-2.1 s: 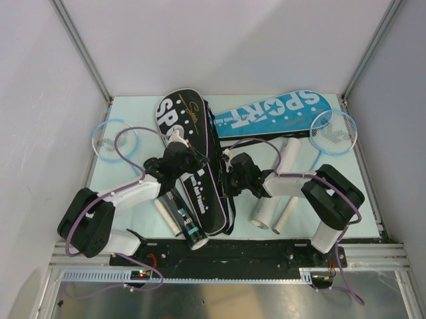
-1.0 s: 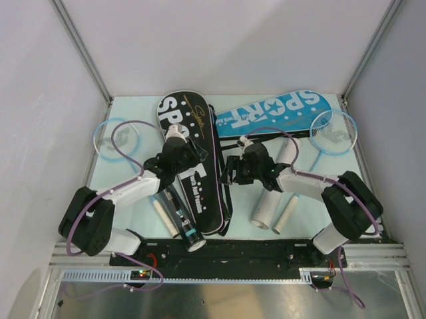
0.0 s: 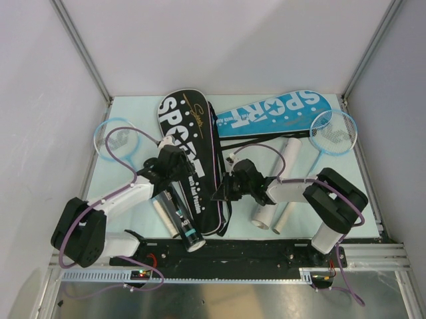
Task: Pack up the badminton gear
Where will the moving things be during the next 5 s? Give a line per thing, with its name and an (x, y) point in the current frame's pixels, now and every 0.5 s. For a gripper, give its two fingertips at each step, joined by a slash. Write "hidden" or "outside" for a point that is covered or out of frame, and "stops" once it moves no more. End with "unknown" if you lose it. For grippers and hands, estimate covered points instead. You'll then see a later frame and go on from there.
black racket bag: (194, 157) (194, 157) (194, 158) (196, 156) (199, 153) (198, 156) (196, 160) (196, 160) (198, 160) (201, 160) (203, 160)
robot's left gripper: (183, 172)/(193, 168) (180, 176)/(191, 173) (181, 176)/(191, 173) (182, 175)/(192, 172) (167, 144)/(177, 139) (158, 137)/(169, 131) (163, 150)/(174, 145) (163, 156)/(174, 151) (168, 160)/(178, 156) (172, 154)/(182, 151) (160, 136)/(171, 132)
robot's right gripper: (214, 198)/(215, 198) (214, 188)/(224, 189) (209, 181)/(220, 181) (216, 178)/(217, 178) (214, 162)/(216, 161) (215, 165)/(216, 165) (218, 181)/(231, 174) (215, 171)/(228, 168) (208, 163)/(221, 161) (214, 162)/(214, 162) (214, 160)/(214, 160)

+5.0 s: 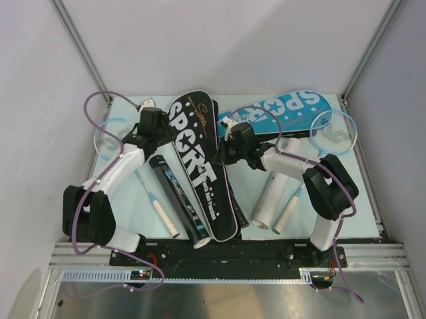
black racket bag: (203, 160) (202, 157) (196, 156) (194, 158) (191, 163) (193, 165) (196, 167) stops
robot's left gripper: (162, 138)/(173, 134) (141, 124)/(151, 118) (136, 124)/(146, 117) (141, 111)/(151, 104) (142, 109)/(150, 102) (137, 108)/(144, 102) (139, 106)/(139, 106) stops
robot's right gripper: (215, 160)/(215, 160) (208, 149)/(208, 149) (203, 161)/(203, 161) (199, 165)/(199, 165) (193, 170)/(193, 170) (192, 171)/(192, 171) (189, 177)/(198, 166) (218, 182)/(231, 172) (233, 208)/(243, 201) (234, 207)/(239, 204) (235, 206)/(244, 200)

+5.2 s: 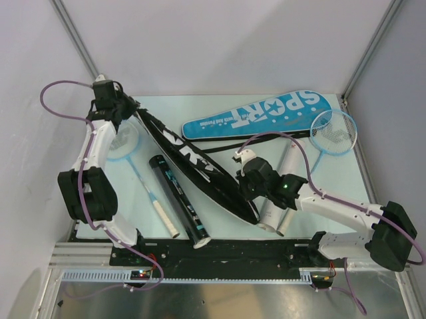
black racket bag: (198, 167) (200, 167) (202, 167) (204, 170) (204, 172) (203, 173) (203, 174) (203, 175) (202, 177) stops
robot's left gripper: (138, 106)/(138, 106) (138, 107)/(138, 107) (140, 108)/(140, 108) (144, 109)/(144, 109) (146, 110)/(146, 110) (141, 114)/(147, 106) (136, 104)/(142, 96) (144, 104)/(144, 103) stops
robot's right gripper: (240, 190)/(240, 190) (242, 185)/(242, 185) (243, 180)/(250, 178) (196, 146)/(208, 138) (168, 148)/(179, 137) (175, 143)/(175, 143) (177, 144)/(177, 144) (177, 144)/(177, 144) (170, 141)/(180, 133) (160, 128)/(171, 118) (162, 135)/(168, 130)

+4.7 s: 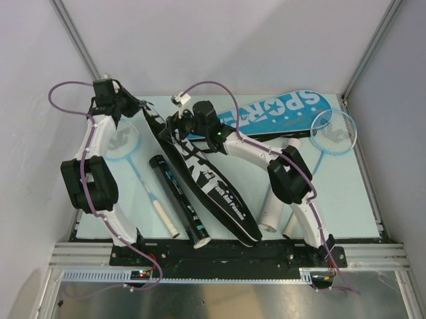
robot's right gripper: (160, 135)/(170, 126) (163, 136)/(166, 134) (150, 148)/(152, 146) (154, 140)/(158, 137) (156, 138)/(161, 134) (154, 139)/(161, 134) (157, 139)/(161, 137) (164, 134)/(164, 134) (167, 121)/(167, 121) (170, 123)/(175, 119) (169, 138)/(178, 128)

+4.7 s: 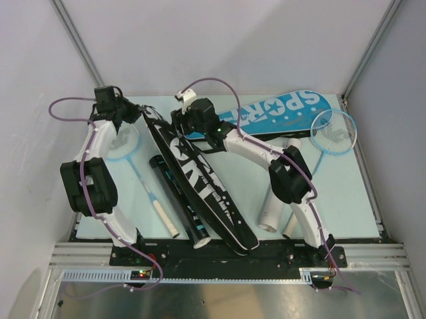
black racket bag: (200, 181) (201, 182) (202, 184) (204, 185) (205, 187) (205, 188) (206, 188) (206, 188) (206, 188) (205, 186) (204, 185)
robot's left gripper: (145, 110)/(145, 110) (145, 111)/(145, 111) (146, 114)/(146, 114) (147, 115)/(147, 115) (147, 117)/(147, 117) (148, 117)/(148, 117) (148, 117)/(148, 117) (148, 118)/(148, 118) (147, 118)/(147, 118) (143, 118)/(143, 118) (139, 118)/(139, 118)
robot's right gripper: (171, 128)/(182, 121) (168, 141)/(176, 127) (159, 144)/(165, 127) (158, 143)/(162, 127) (155, 145)/(157, 129) (151, 147)/(153, 131) (147, 139)/(149, 125) (147, 140)/(148, 127) (149, 136)/(149, 136) (154, 138)/(154, 138) (158, 142)/(158, 142)

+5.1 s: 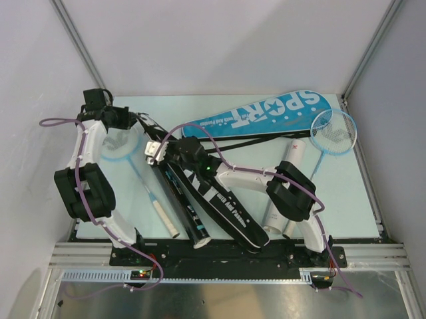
robot's right gripper: (158, 141)/(158, 141) (148, 146)/(149, 136) (143, 141)/(144, 132) (143, 132)/(143, 132) (150, 137)/(150, 137) (151, 139)/(152, 137) (145, 136)/(146, 128) (142, 133)/(142, 125) (145, 137)/(142, 127) (144, 133)/(144, 133) (143, 130)/(143, 130)

